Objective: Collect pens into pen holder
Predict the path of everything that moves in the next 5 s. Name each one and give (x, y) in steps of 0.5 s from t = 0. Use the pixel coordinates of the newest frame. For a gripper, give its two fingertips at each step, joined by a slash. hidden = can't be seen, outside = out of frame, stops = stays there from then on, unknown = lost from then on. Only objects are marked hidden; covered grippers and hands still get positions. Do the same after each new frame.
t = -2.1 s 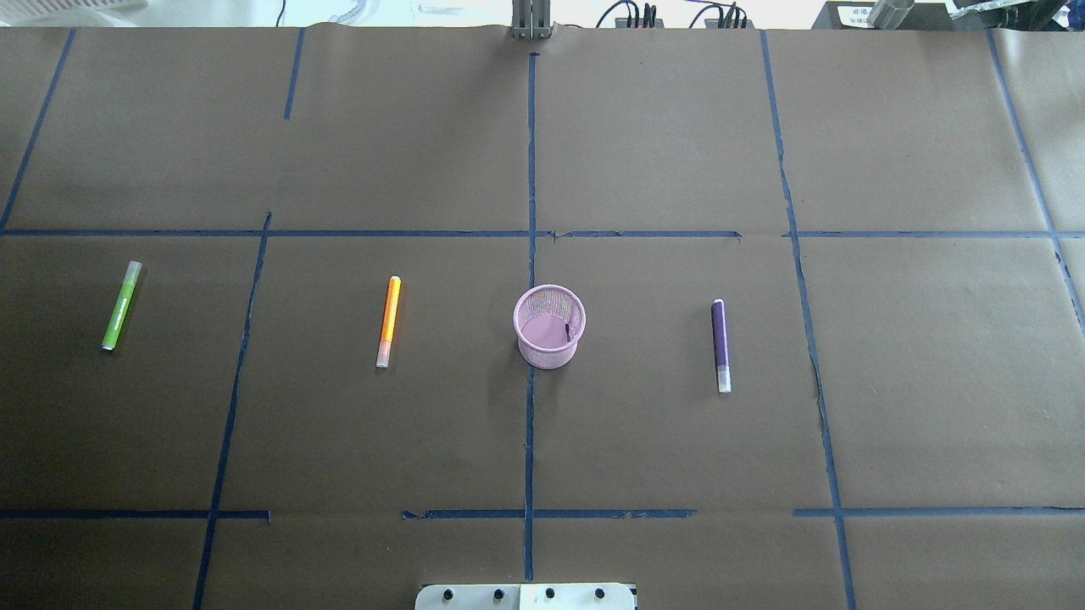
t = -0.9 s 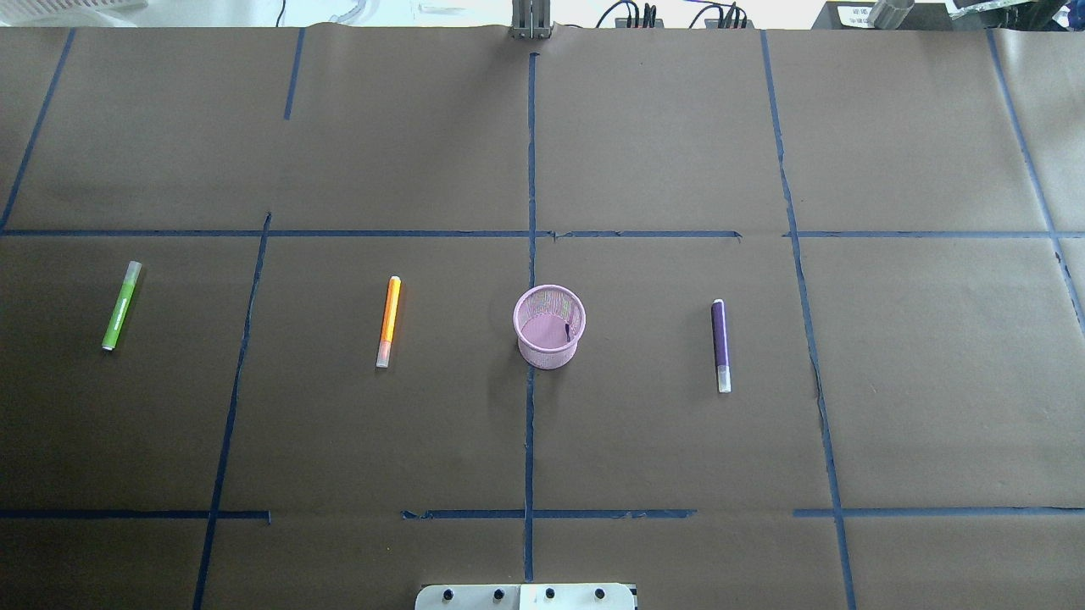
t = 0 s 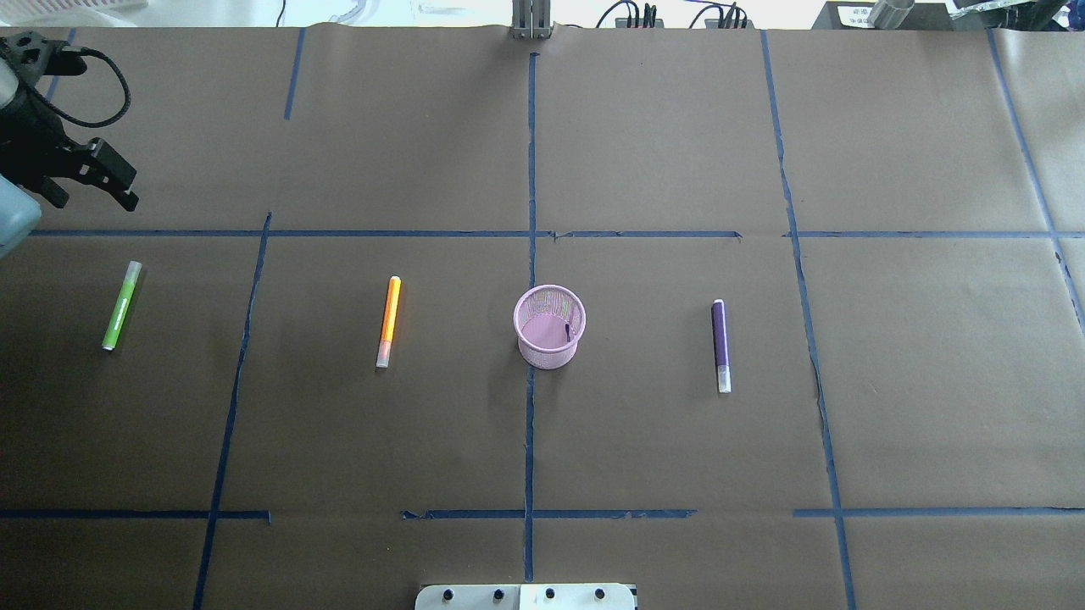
robot's left gripper: (62, 203)/(127, 206) (86, 211)/(151, 215) (90, 217)/(153, 222) (96, 226)/(156, 233) (83, 242)/(140, 248) (92, 269)/(149, 274) (96, 285)/(153, 290) (99, 289)/(150, 293) (114, 292)/(144, 295) (123, 292)/(141, 294) (129, 291)/(139, 292)

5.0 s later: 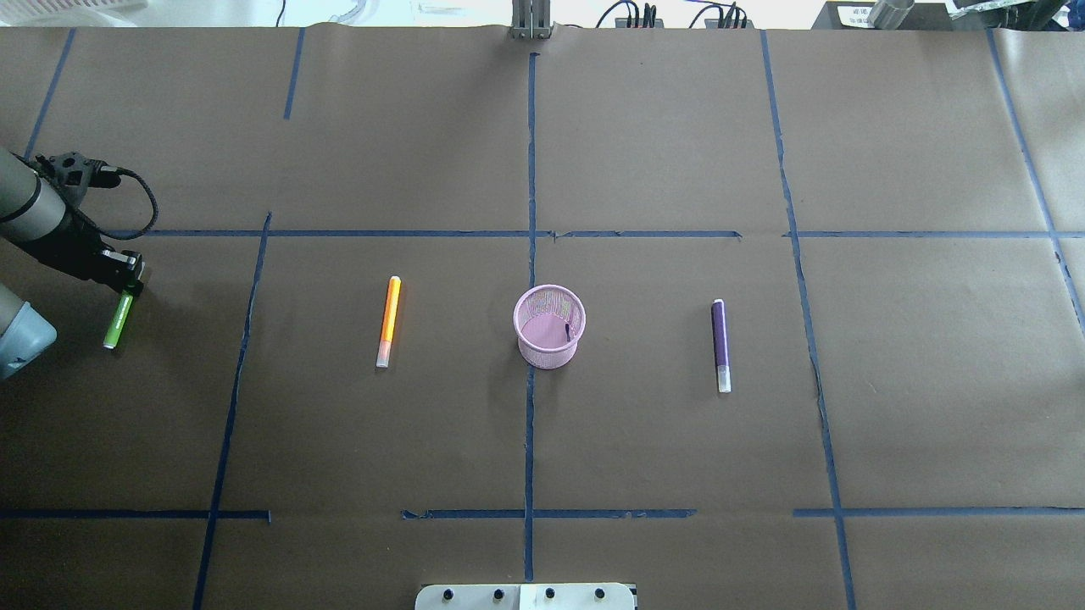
green pen: (124, 305) (130, 289) (158, 240) (250, 157) (339, 131) (418, 136) (502, 162) (541, 227) (539, 254) (545, 257) (536, 249)
robot's left gripper: (129, 291)/(140, 292) (133, 284)/(144, 285) (162, 220)/(173, 222) (258, 140)/(269, 142) (345, 111)/(356, 113) (412, 106)/(423, 107) (509, 146)/(520, 147) (536, 205)/(547, 207) (536, 235)/(546, 237) (542, 238)/(552, 240) (533, 228)/(544, 232)

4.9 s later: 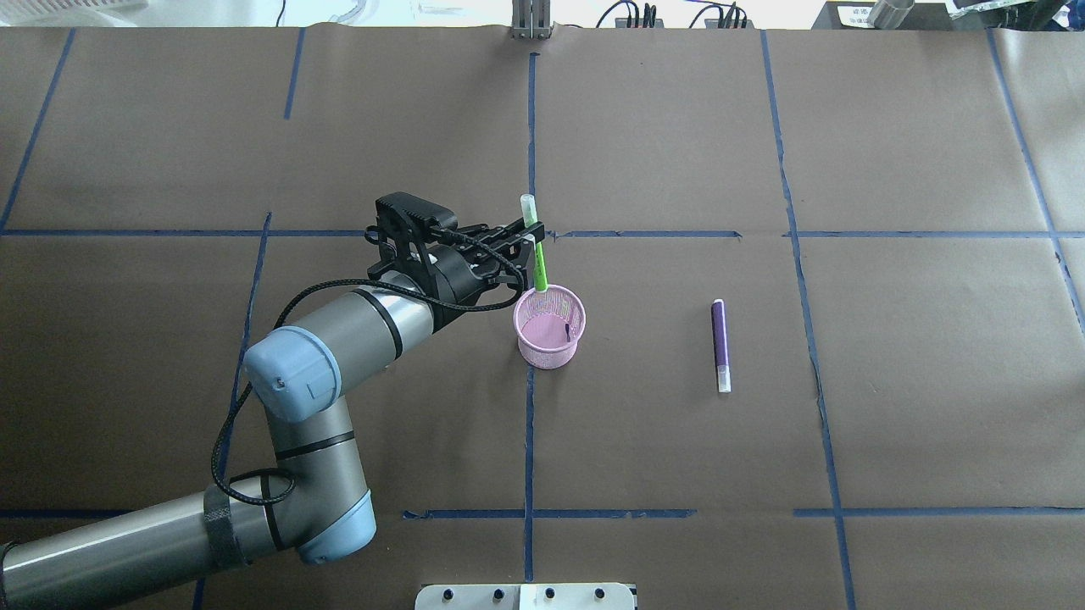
green pen: (534, 242) (540, 268) (549, 301) (549, 309) (548, 315) stops
robot's left gripper: (533, 226)/(543, 230) (539, 251)/(550, 256) (548, 284)/(558, 289) (533, 277)/(570, 294) (509, 238)/(568, 261) (441, 181)/(507, 203) (348, 208)/(414, 220) (314, 244)/(382, 256) (311, 246)/(379, 258) (306, 244)/(374, 256) (302, 245)/(370, 257)

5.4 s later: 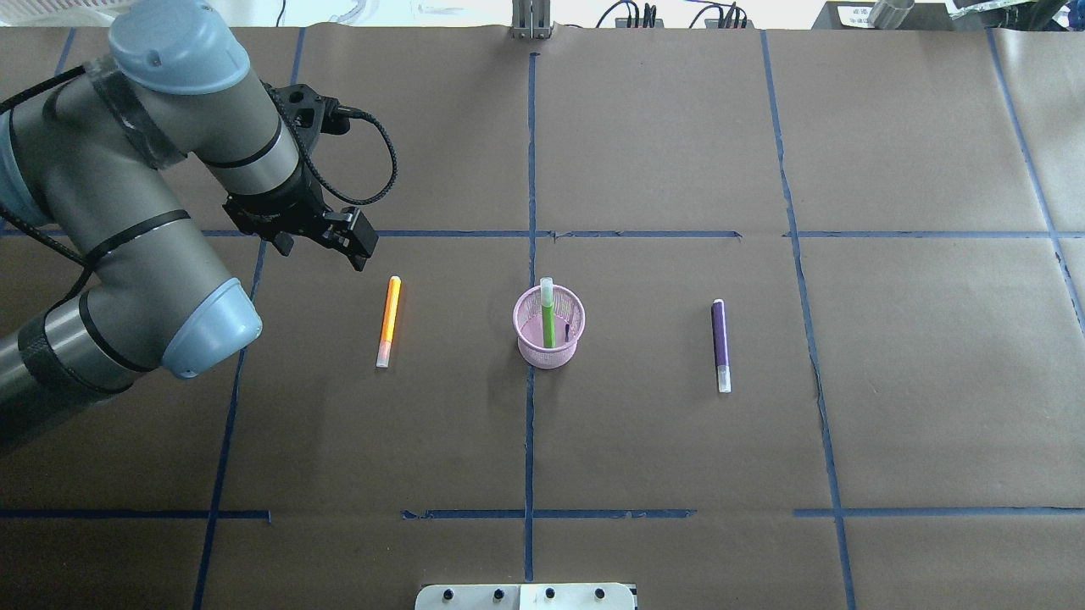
yellow pen: hidden hidden (942, 166) (776, 153) (692, 185) (612, 216) (579, 234) (570, 227) (564, 235) (554, 265) (545, 297)
robot's left gripper: (294, 252)/(361, 266) (308, 283)/(372, 298) (340, 295)/(397, 309) (353, 291)/(408, 305) stops
robot's right gripper: outside outside (929, 170)/(939, 168) (749, 164)/(760, 162) (633, 211)/(646, 209) (601, 235)/(615, 233) (567, 249)/(581, 246) (563, 237)/(577, 235) (559, 238)/(572, 236) (543, 277)/(556, 275) (543, 297)/(556, 294)

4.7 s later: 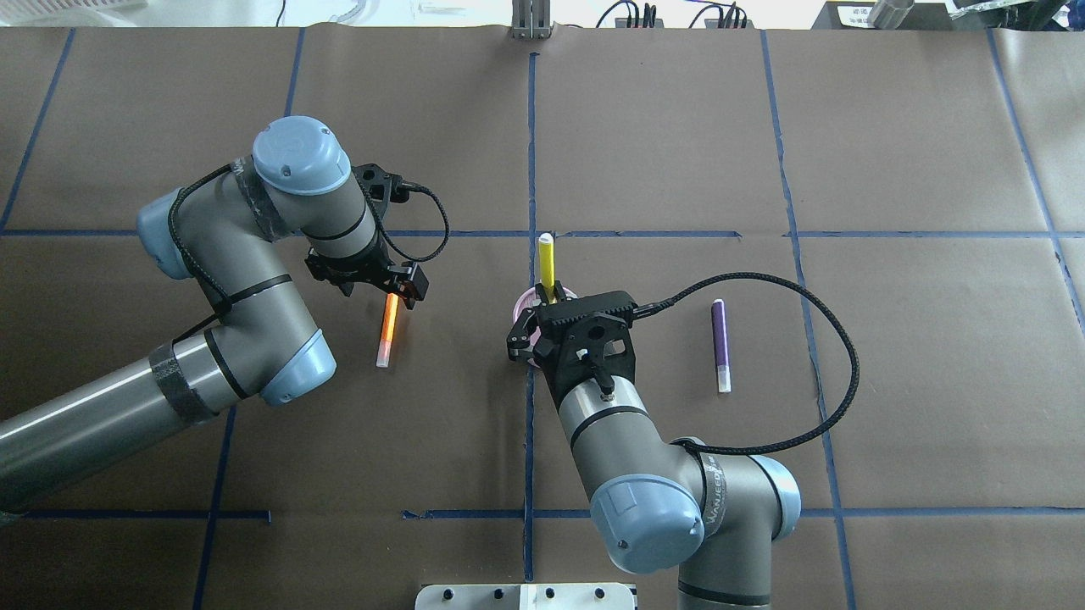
orange pen: (388, 322) (388, 322) (388, 322) (388, 322) (388, 322) (386, 322) (378, 319) (379, 302) (382, 280) (408, 238) (452, 192)
yellow pen: (549, 280) (543, 308) (541, 319) stops
robot's left gripper: (354, 293)/(411, 305) (354, 293)/(411, 305) (354, 293)/(410, 306) (352, 294)/(409, 307) (354, 297)/(408, 310) (369, 304)/(397, 310) (374, 306)/(390, 310) (377, 306)/(388, 309) (381, 272)/(392, 275) (404, 221)/(416, 224) (450, 170)/(463, 171)
robot's right gripper: (541, 288)/(553, 286) (540, 299)/(560, 295) (516, 301)/(583, 288) (559, 257)/(630, 243) (649, 236)/(718, 221) (729, 239)/(796, 227) (761, 254)/(827, 242) (766, 253)/(831, 242) (764, 268)/(829, 258) (710, 312)/(771, 304) (678, 333)/(740, 327)

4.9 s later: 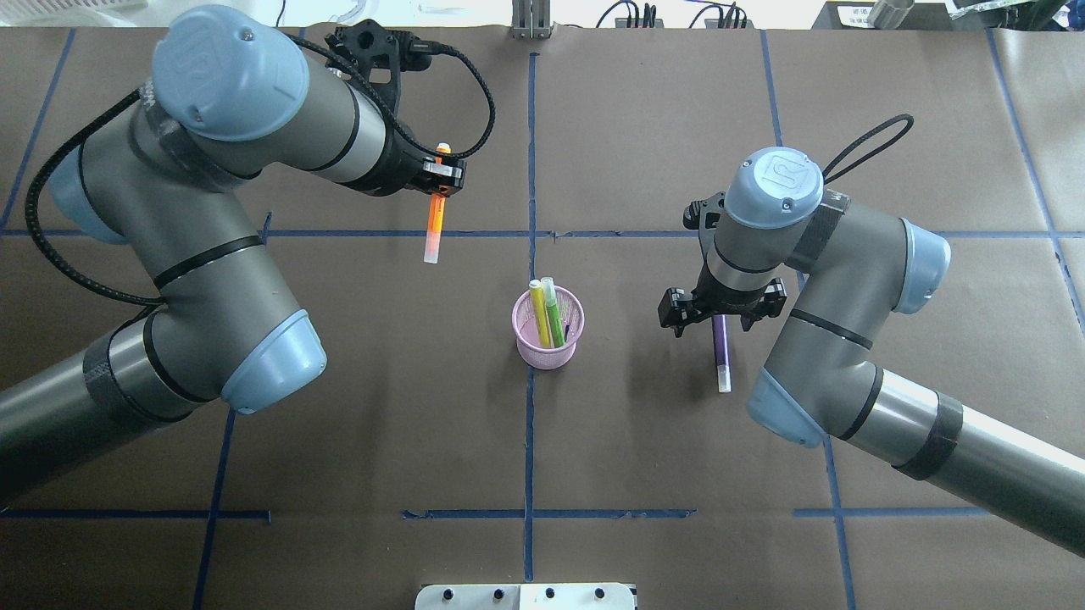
orange pen: (437, 203) (489, 163) (508, 171) (514, 207) (517, 253) (527, 284) (533, 308) (536, 316) stops
robot's left gripper: (435, 186)/(448, 187) (483, 147)/(497, 146) (511, 152)/(524, 149) (505, 196)/(517, 193) (507, 247)/(518, 245) (516, 275)/(528, 274) (520, 289)/(533, 289) (500, 290)/(558, 291) (498, 280)/(564, 282) (494, 254)/(563, 260) (481, 229)/(549, 234)
robot's right gripper: (680, 330)/(742, 324) (682, 332)/(743, 326) (689, 321)/(750, 316) (691, 320)/(752, 316) (690, 320)/(752, 316) (690, 321)/(751, 317) (690, 321)/(751, 317) (691, 322)/(752, 318) (694, 326)/(751, 323) (705, 331)/(732, 330) (711, 333)/(729, 333)

